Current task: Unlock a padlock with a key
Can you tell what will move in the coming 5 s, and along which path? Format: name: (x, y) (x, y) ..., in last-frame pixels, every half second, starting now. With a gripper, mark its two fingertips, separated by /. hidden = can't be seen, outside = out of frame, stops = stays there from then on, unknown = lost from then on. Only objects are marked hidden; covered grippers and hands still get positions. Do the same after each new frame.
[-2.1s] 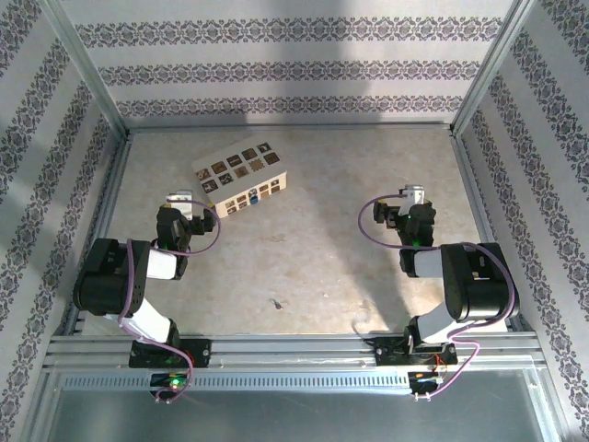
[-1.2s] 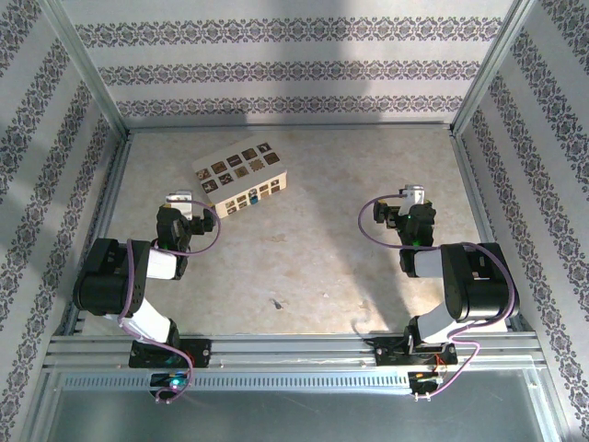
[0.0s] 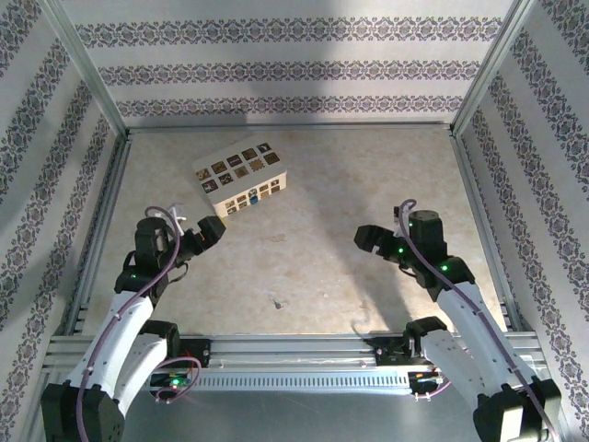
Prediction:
small metal key: (277, 304) (277, 304) (277, 304) hidden hidden hidden hidden hidden hidden (282, 220) (274, 214)
robot's left gripper: (205, 234)/(223, 220) (220, 263)/(236, 245) (218, 265)/(234, 247) (211, 270)/(227, 250) (208, 273)/(224, 252) (208, 273)/(224, 253) (207, 273)/(224, 252) (212, 265)/(227, 245) (236, 240)/(238, 215) (262, 219)/(251, 191) (281, 212)/(269, 190)
robot's right gripper: (357, 233)/(379, 239) (321, 278)/(343, 276) (294, 295)/(314, 286) (273, 311)/(284, 297) (277, 312)/(284, 301) (280, 309)/(284, 303) (275, 303)/(275, 303) (286, 274)/(286, 274) (289, 238)/(289, 238) (283, 218)/(283, 218) (272, 218)/(272, 218)

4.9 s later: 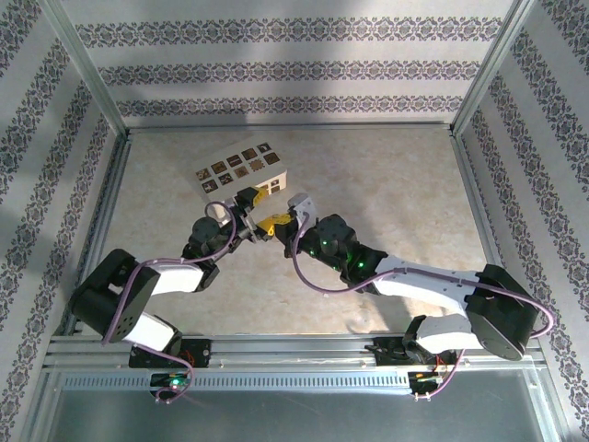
small metal key: (274, 215) (271, 214) hidden hidden (268, 213) (261, 199) (271, 211) (277, 214) (281, 212) (284, 208) (283, 207)
robot's left gripper: (278, 211)/(266, 189) (282, 207)/(272, 192) (278, 201)/(275, 197) (275, 199)/(275, 199) (268, 201)/(268, 201) (262, 186)/(262, 186) (275, 198)/(276, 198) (285, 202)/(285, 202) (288, 201)/(288, 201) (289, 195)/(289, 195) (289, 194)/(290, 194)
robot's right gripper: (273, 218)/(273, 218) (270, 217)/(270, 217) (272, 215)/(272, 215) (275, 215)/(275, 215) (294, 206)/(307, 200) (325, 202)/(343, 198) (319, 203)/(334, 201) (317, 210)/(326, 208) (293, 221)/(299, 219) (277, 217)/(279, 215) (276, 211)/(276, 210)

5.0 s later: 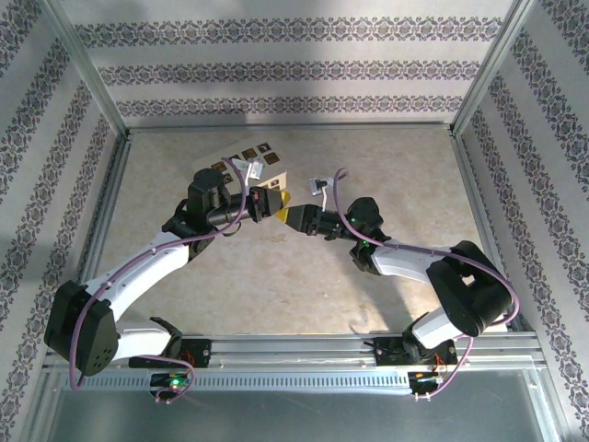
beige box with picture squares: (239, 177) (239, 177) (239, 177) (239, 177) (239, 177) (239, 177) (239, 177) (242, 180) (253, 192) (272, 199) (278, 202)
small blue padlock: hidden hidden hidden (253, 197) (253, 197) (253, 197) (253, 197) (254, 200) (254, 214) (260, 223) (268, 227)
small metal key: (283, 207) hidden hidden (293, 217) (317, 229) (327, 234) (337, 238) (344, 239) (354, 237) stops
robot's left gripper: (289, 194)/(290, 194) (289, 191)/(289, 191) (279, 187)/(287, 189) (243, 177)/(258, 175) (245, 161)/(266, 159) (258, 150)/(279, 151) (264, 155)/(284, 156) (267, 161)/(287, 163) (279, 180)/(299, 183) (297, 200)/(317, 204) (305, 201)/(326, 205)
robot's right gripper: (276, 211)/(276, 210) (274, 208)/(274, 208) (277, 207)/(277, 207) (295, 220)/(295, 220) (320, 236)/(320, 236) (333, 236)/(333, 236) (341, 244)/(341, 244) (345, 243)/(345, 243) (355, 242)/(355, 242) stops

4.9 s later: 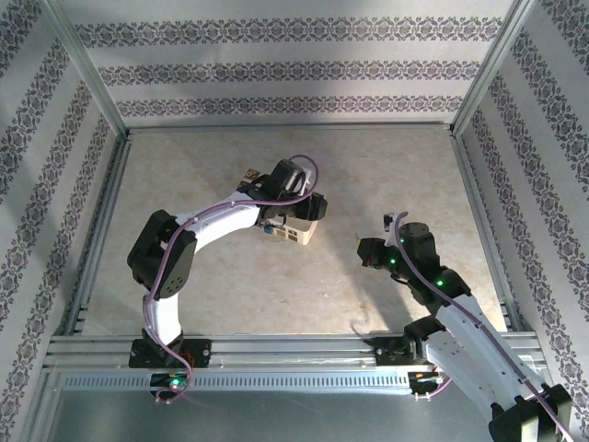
small metal key: (358, 238) (347, 237) (319, 229) (291, 216) (281, 208) stops
robot's left gripper: (305, 203)/(325, 206) (269, 191)/(294, 195) (223, 219)/(251, 219) (212, 226)/(242, 224) (211, 229)/(240, 226) (223, 235)/(246, 230) (240, 237)/(255, 233) (252, 229)/(264, 227) (259, 222)/(270, 222) (264, 222)/(273, 222) (268, 222)/(276, 222)
robot's right gripper: (358, 242)/(358, 242) (350, 243)/(350, 243) (318, 230)/(318, 230) (289, 218)/(289, 218) (281, 208)/(281, 208) stops

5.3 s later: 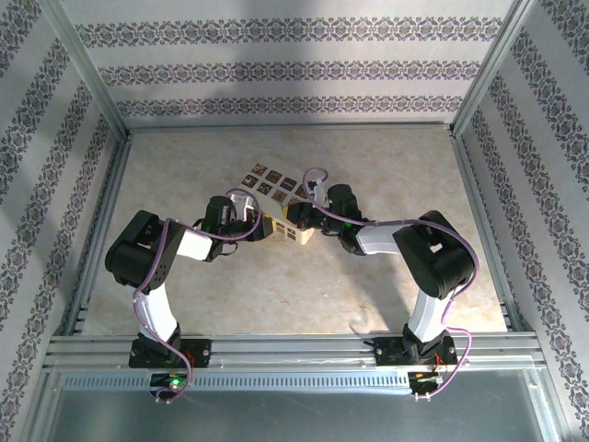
beige box with picture squares: (282, 198) (282, 198) (282, 198) (282, 198) (282, 197) (283, 199) (285, 202) (295, 206) (299, 205) (296, 201) (295, 200)
small metal key: (283, 205) (283, 205) (283, 205) (283, 205) (283, 205) (289, 213) (300, 227) (306, 247) (304, 256) (308, 240) (305, 239)
robot's left gripper: (268, 222)/(277, 222) (269, 222)/(278, 222) (273, 225)/(282, 226) (273, 225)/(282, 225) (274, 224)/(281, 224) (273, 224)/(278, 223) (277, 231)/(282, 230) (281, 231)/(286, 229) (287, 230)/(291, 229) stops
robot's right gripper: (283, 210)/(283, 210) (283, 210)/(283, 210) (283, 210)/(283, 210) (283, 210)/(283, 210) (283, 209)/(283, 209) (286, 212)/(286, 212) (299, 228)/(299, 228) (307, 246)/(307, 246) (306, 257)/(306, 257) (309, 242)/(309, 242) (303, 241)/(303, 241)

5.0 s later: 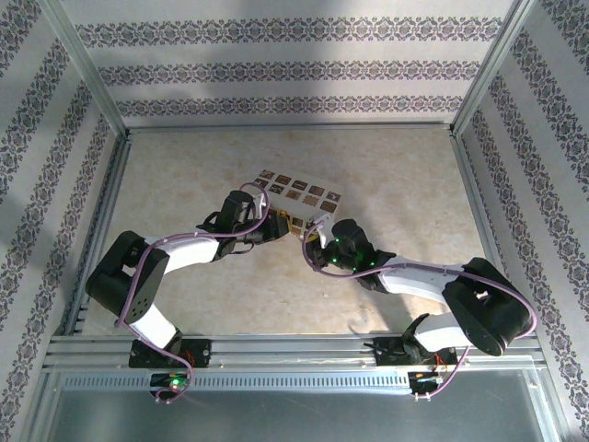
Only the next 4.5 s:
small metal key: (305, 239) (300, 235) (298, 233) (297, 232) (297, 231) (298, 229) stops
robot's right gripper: (302, 242)/(302, 242) (300, 238)/(300, 238) (298, 238)/(298, 238) (297, 235)/(297, 235) (297, 233)/(297, 233) (298, 230)/(298, 230) stops

